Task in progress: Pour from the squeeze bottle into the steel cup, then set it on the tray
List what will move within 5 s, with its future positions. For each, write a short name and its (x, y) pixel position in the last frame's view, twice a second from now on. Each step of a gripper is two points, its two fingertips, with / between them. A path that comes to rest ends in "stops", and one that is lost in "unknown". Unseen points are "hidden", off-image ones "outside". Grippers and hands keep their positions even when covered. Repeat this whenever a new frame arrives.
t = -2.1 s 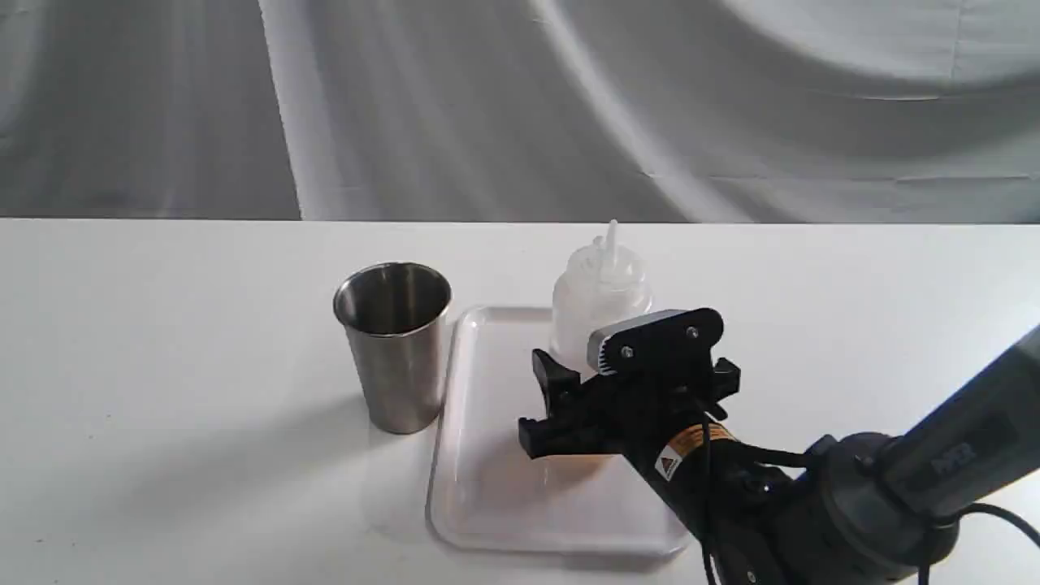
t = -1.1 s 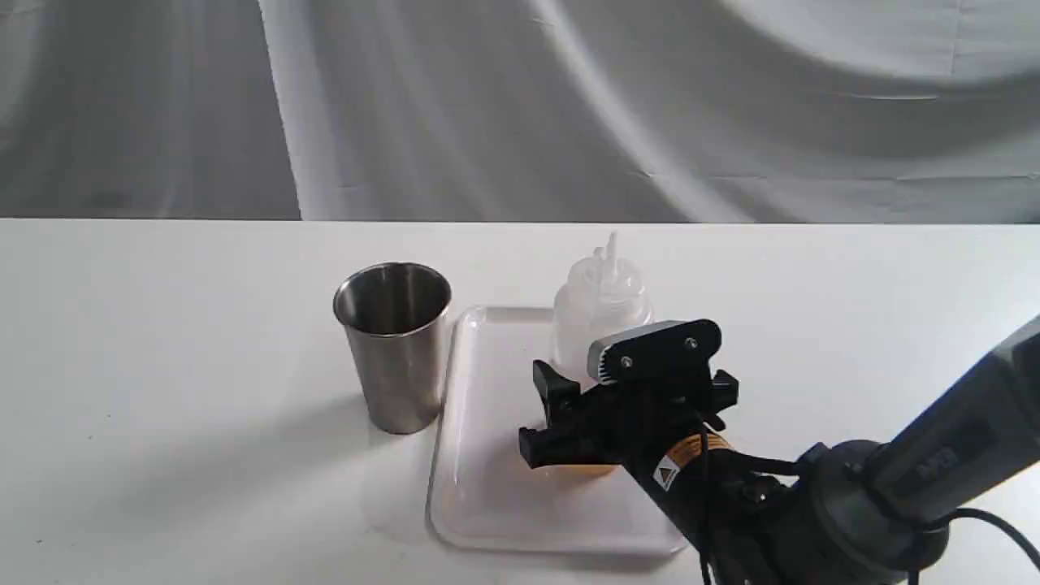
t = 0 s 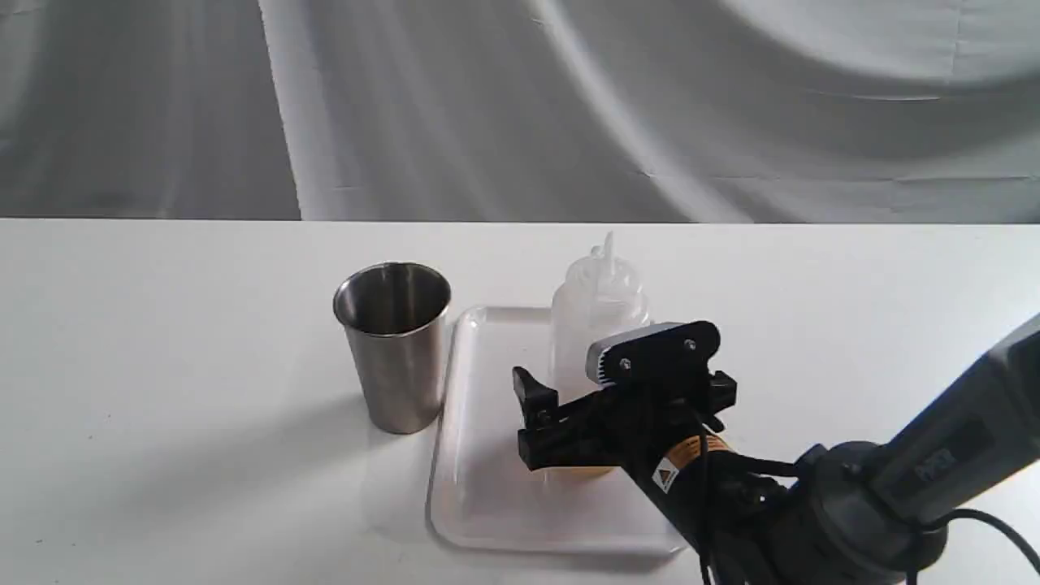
robot's right gripper: (521, 378)/(630, 346) (521, 386)/(632, 354) (525, 399)/(638, 359) (549, 413)/(666, 367) (620, 434)/(751, 378) (672, 499)/(802, 397) outside/(787, 439) (822, 561)/(936, 414) outside outside outside

